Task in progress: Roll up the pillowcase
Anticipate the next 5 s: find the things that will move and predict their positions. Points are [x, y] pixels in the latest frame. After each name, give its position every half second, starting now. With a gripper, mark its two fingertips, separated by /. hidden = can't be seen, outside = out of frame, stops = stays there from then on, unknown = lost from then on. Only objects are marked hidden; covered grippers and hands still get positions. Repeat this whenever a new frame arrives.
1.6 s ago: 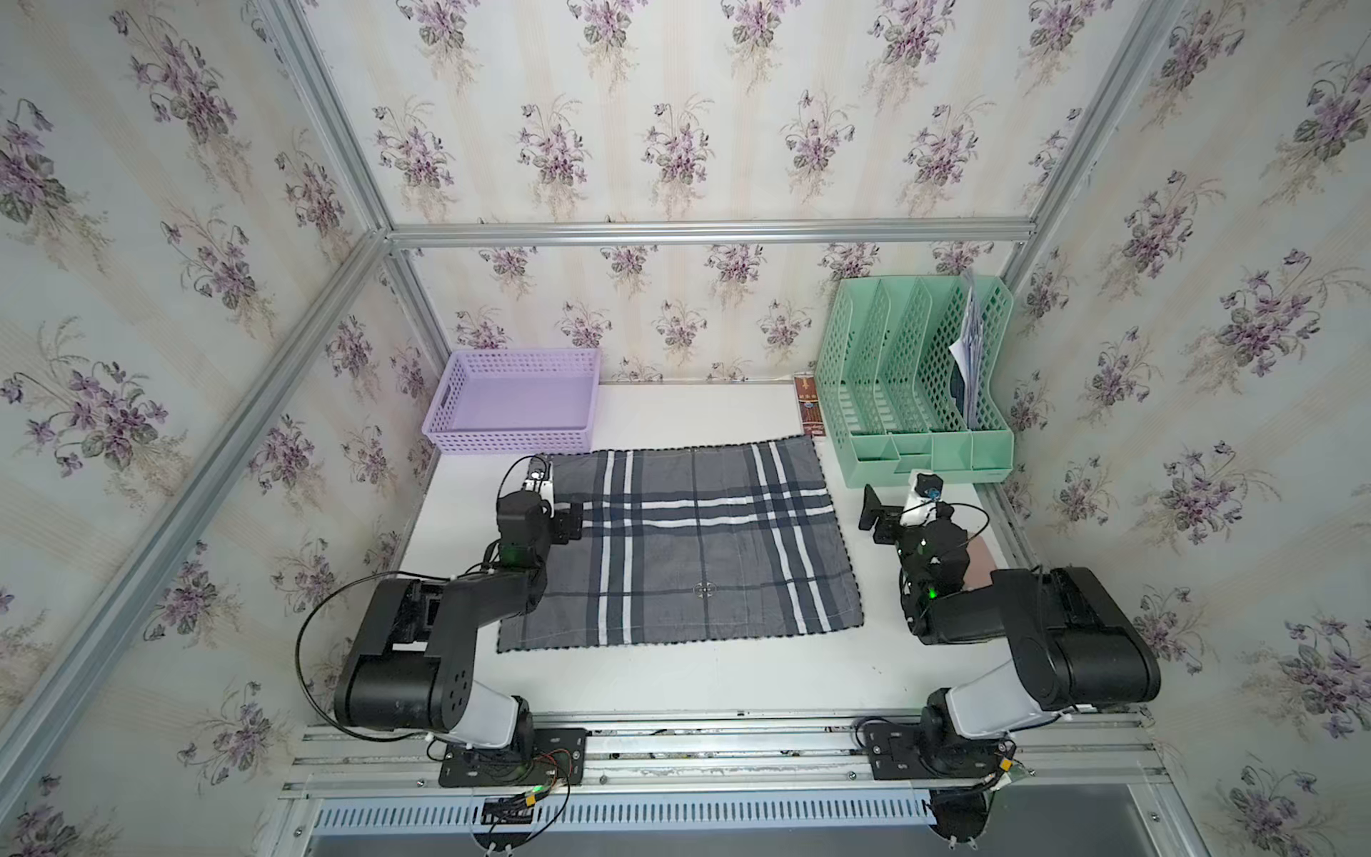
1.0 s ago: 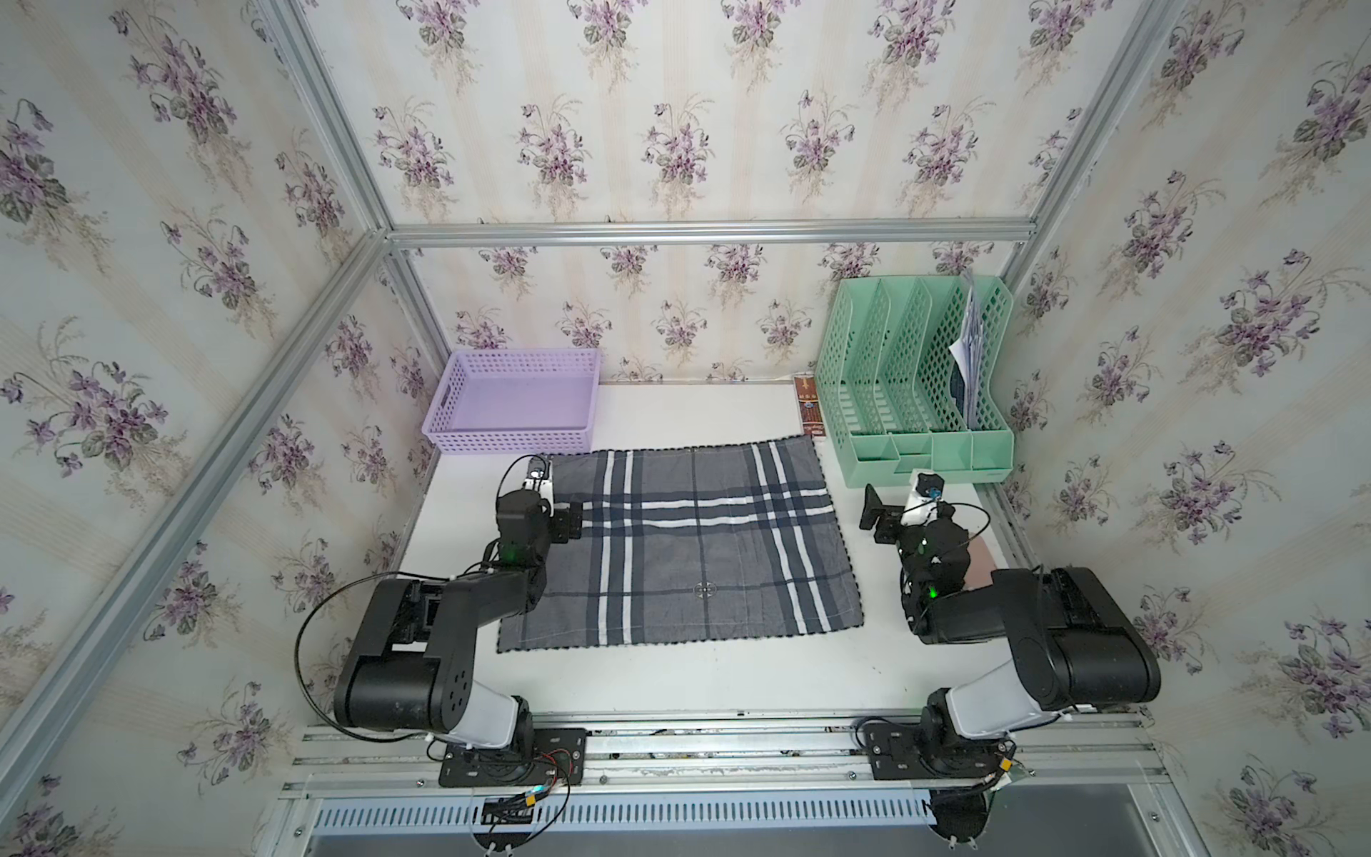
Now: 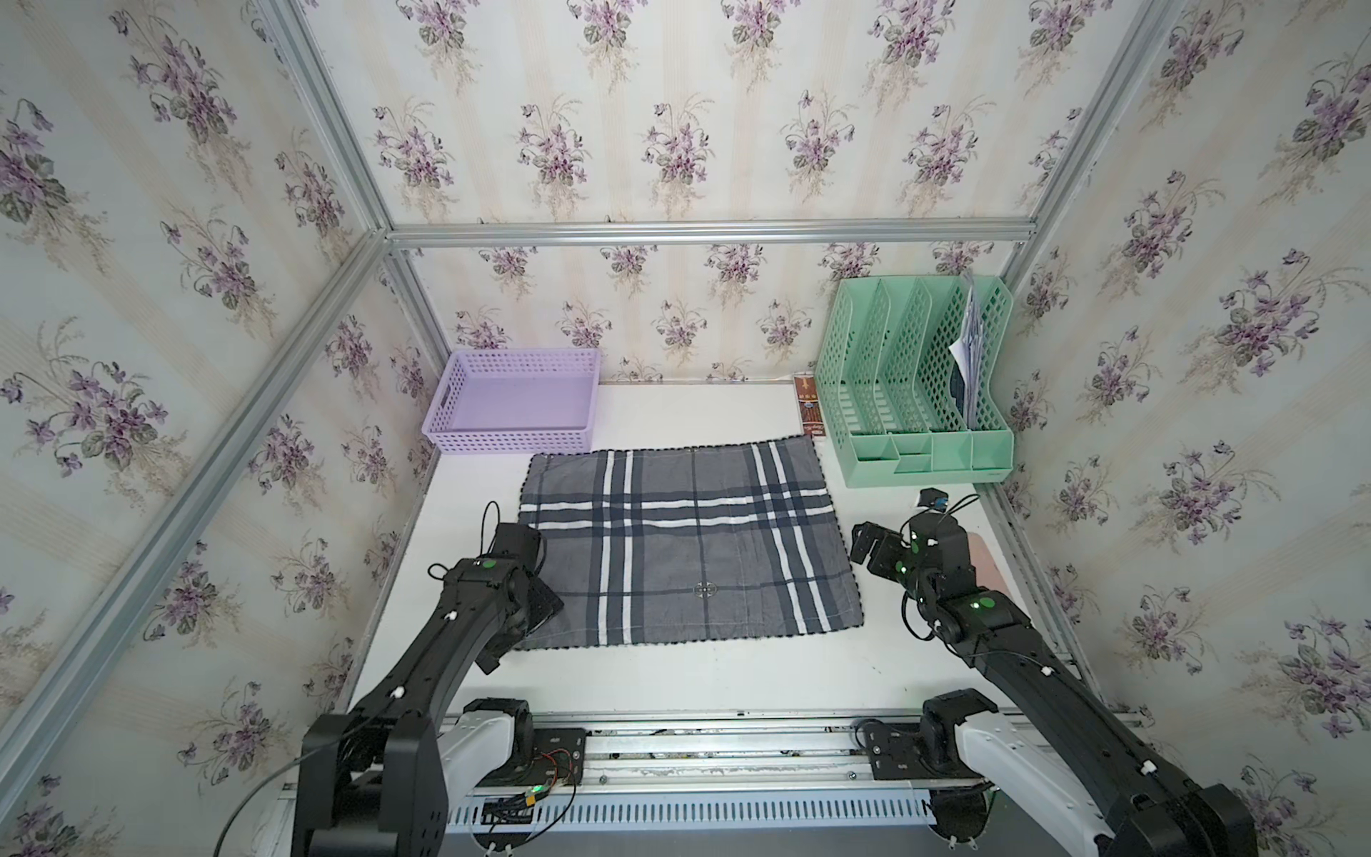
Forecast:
grey plaid pillowcase: [679, 544] [679, 544] [679, 544] [679, 544] [680, 544] [681, 544] [680, 539] [675, 526] [674, 519] stops
robot's left gripper: [495, 655]/[542, 614] [509, 625]/[534, 607] [492, 631]/[540, 593] [515, 641]/[540, 616] [518, 613]/[529, 603] [519, 609]/[523, 605] [519, 610]/[520, 609] [500, 581]/[502, 580] [496, 598]/[498, 596] [510, 526]/[511, 525] [521, 501]/[523, 500]
robot's right gripper: [856, 528]/[906, 546] [865, 544]/[913, 571] [862, 560]/[910, 589] [868, 548]/[916, 577] [853, 593]/[891, 625] [833, 598]/[850, 614] [842, 618]/[844, 619] [844, 533]/[845, 534] [855, 549]/[856, 551] [842, 484]/[844, 485] [832, 461]/[833, 462]

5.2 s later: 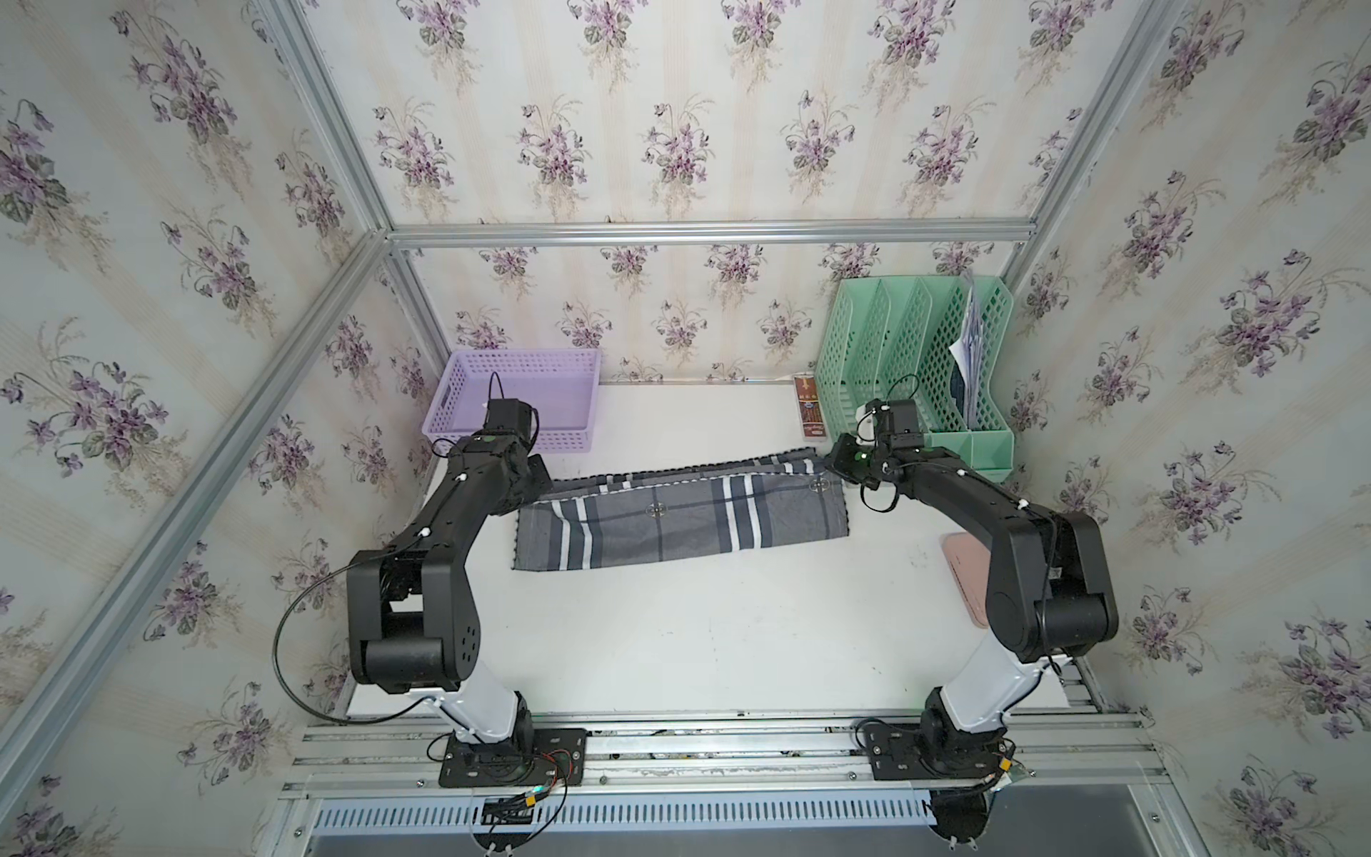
grey plaid pillowcase: [679, 512] [679, 512] [679, 512] [677, 512] [666, 510] [645, 497] [645, 497] [647, 500] [649, 503] [671, 484] [685, 488]
robot's left gripper: [523, 494]/[524, 494] [515, 492]/[530, 487] [501, 501]/[534, 485] [511, 552]/[539, 539] [524, 554]/[525, 554] [531, 588]/[532, 587] [491, 576]/[528, 548] [516, 569]/[523, 564] [539, 587]/[540, 585] [597, 594]/[598, 593] [637, 614]/[659, 603]
robot's right gripper: [827, 459]/[829, 460] [818, 452]/[830, 460] [801, 423]/[820, 431] [794, 498]/[800, 499] [783, 501]/[789, 502] [750, 456]/[765, 458] [727, 485]/[751, 483] [709, 499]/[735, 496] [720, 500]/[741, 501] [736, 458]/[751, 460] [735, 456]/[767, 450]

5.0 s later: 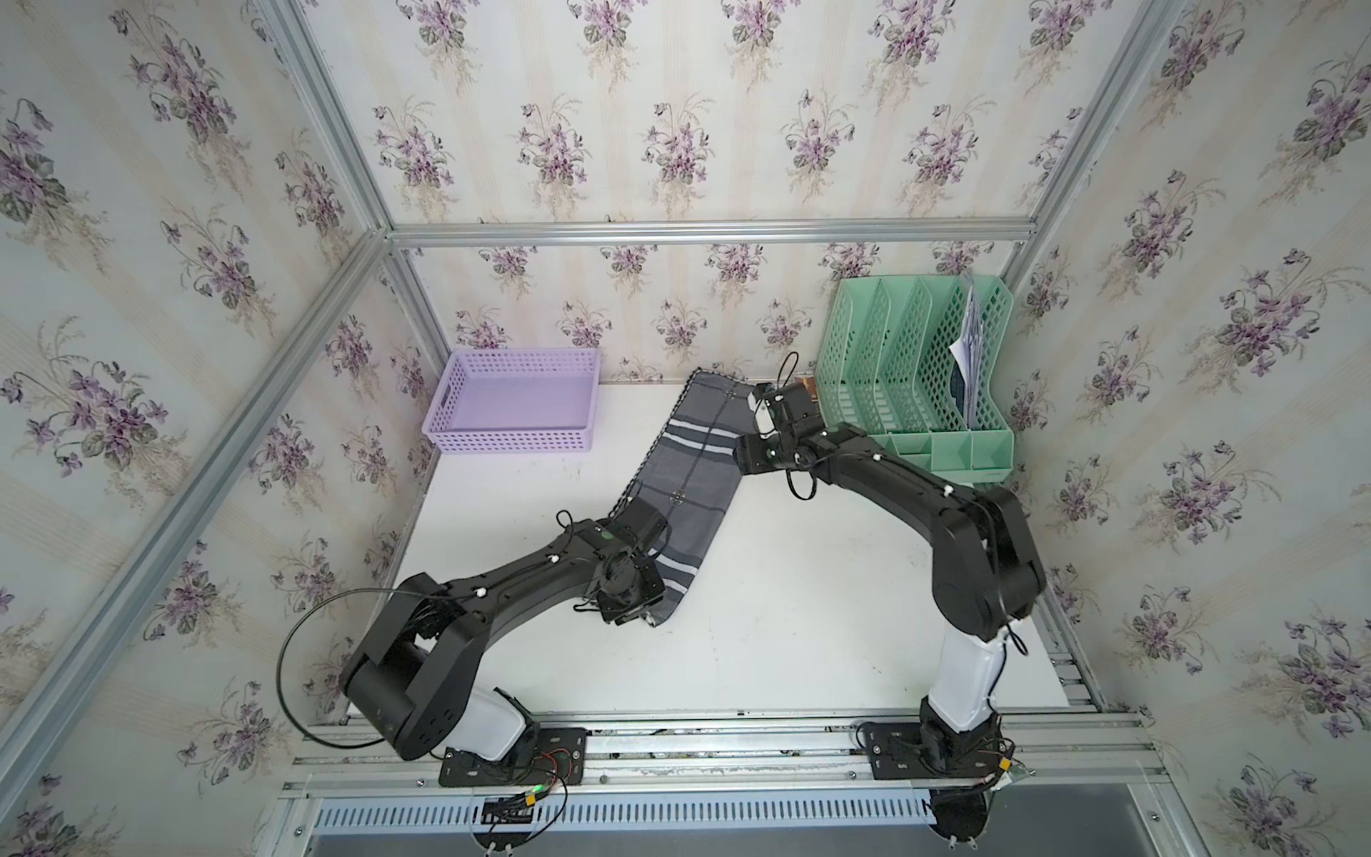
robot's left gripper: [637, 614]/[658, 603] [570, 598]/[604, 575] [558, 571]/[592, 553] [574, 578]/[581, 574] [562, 581]/[591, 565] [551, 574]/[584, 559] [580, 554]/[611, 543] [614, 545]/[646, 540] [619, 542]/[650, 539] [618, 562]/[645, 559] [610, 558]/[638, 554]
robot's right gripper: [735, 455]/[767, 450] [693, 584]/[720, 549] [631, 643]/[647, 594] [622, 627]/[638, 580] [639, 606]/[640, 603] [686, 635]/[686, 633] [698, 582]/[698, 580] [697, 560]/[698, 557] [699, 544]/[712, 526] [689, 613]/[702, 572] [689, 602]/[697, 571]

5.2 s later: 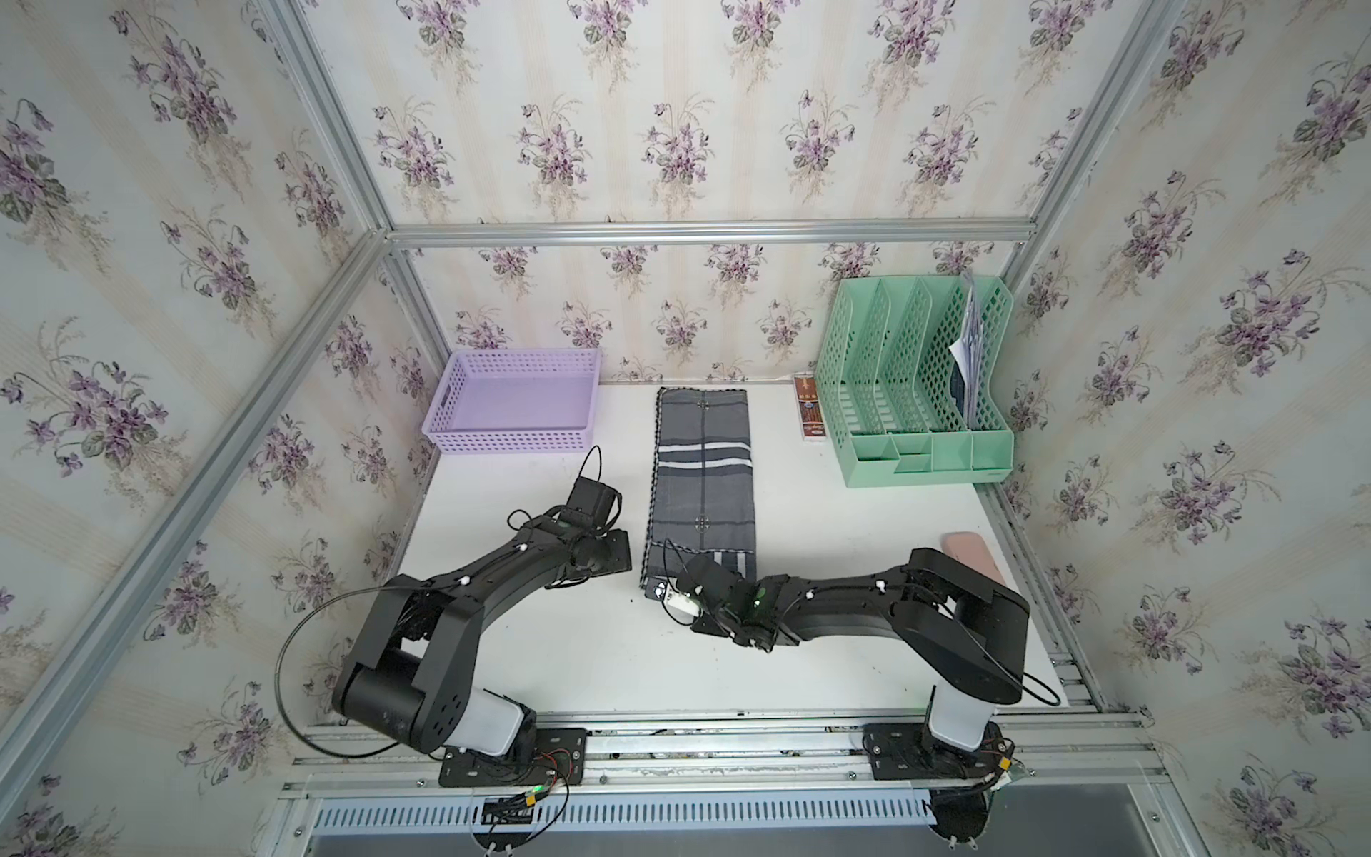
robot's left gripper: [595, 562]/[626, 556] [587, 557]/[621, 550] [617, 546]/[648, 546] [633, 542]/[662, 544] [646, 545]/[654, 546] [638, 547]/[641, 547] [638, 544]/[643, 544] [636, 547]/[641, 546] [632, 550]/[637, 549] [621, 543]/[628, 542] [602, 544]/[616, 541]
robot's right gripper: [695, 590]/[696, 589] [698, 602]/[698, 600] [700, 557]/[701, 556] [700, 556]/[700, 555] [698, 548]/[702, 542] [712, 530]/[723, 515] [738, 536]/[744, 532] [720, 549]/[748, 523] [697, 610]/[715, 568] [688, 573]/[696, 551] [679, 583]/[680, 580]

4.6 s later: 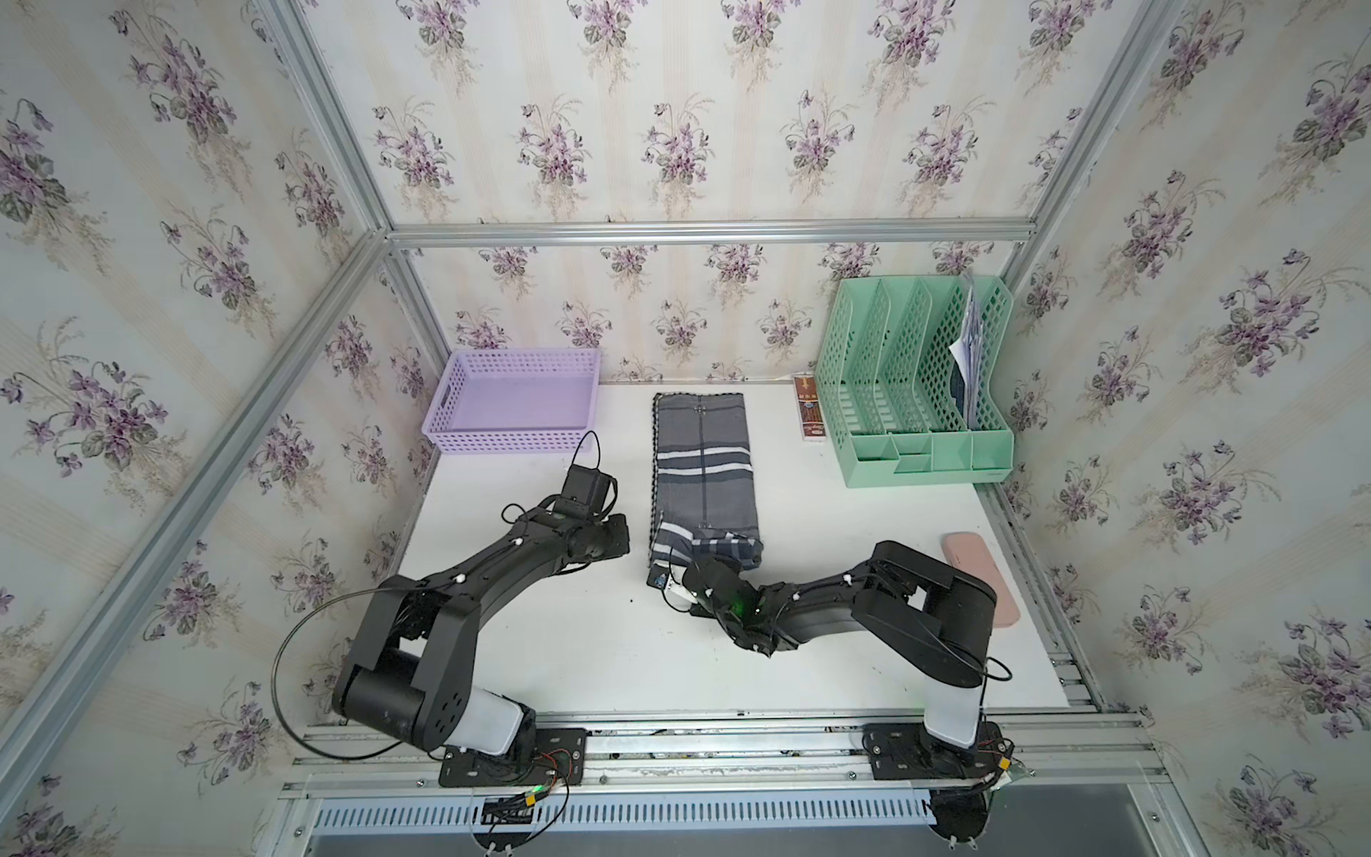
grey plaid pillowcase: [703, 484] [696, 497] [690, 510] [687, 505] [683, 499] [678, 495] [673, 491] [666, 501] [664, 512] [662, 506] [663, 499]
robot's left gripper: [613, 542]/[623, 540] [603, 544]/[619, 541] [616, 535]/[642, 535] [636, 538]/[658, 539] [626, 539]/[638, 538] [623, 538]/[638, 536] [615, 542]/[634, 539] [593, 538]/[626, 531] [602, 543]/[640, 538] [597, 539]/[632, 533] [594, 543]/[626, 536]
robot's right gripper: [695, 567]/[696, 562] [684, 590]/[685, 588] [684, 574]/[684, 573] [679, 555]/[680, 554] [675, 520]/[690, 503] [672, 586]/[685, 546] [675, 559]/[675, 556] [675, 565]/[676, 563] [670, 565]/[671, 565] [666, 543]/[668, 544] [671, 520]/[692, 513]

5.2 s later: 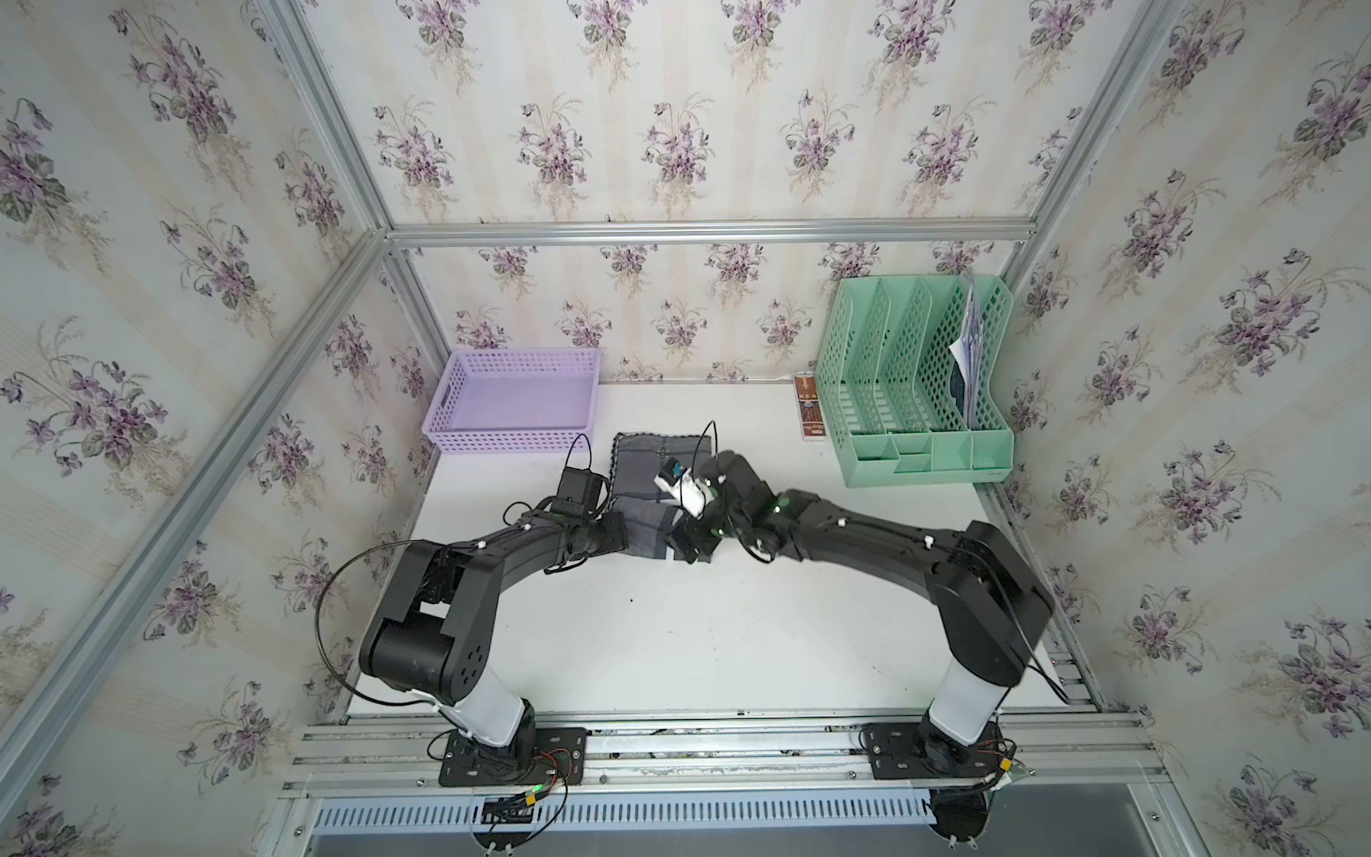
grey plaid pillowcase: [662, 497] [662, 495] [661, 495] [660, 514] [660, 539] [657, 533] [652, 527] stops
robot's right gripper: [665, 536]/[694, 500] [660, 561]/[678, 512] [664, 551]/[668, 533] [676, 553]/[676, 550] [665, 565]/[666, 565] [661, 548]/[670, 550] [663, 569]/[687, 527] [664, 583]/[678, 539] [662, 569]/[680, 526] [639, 592]/[643, 546] [639, 559]/[642, 538]

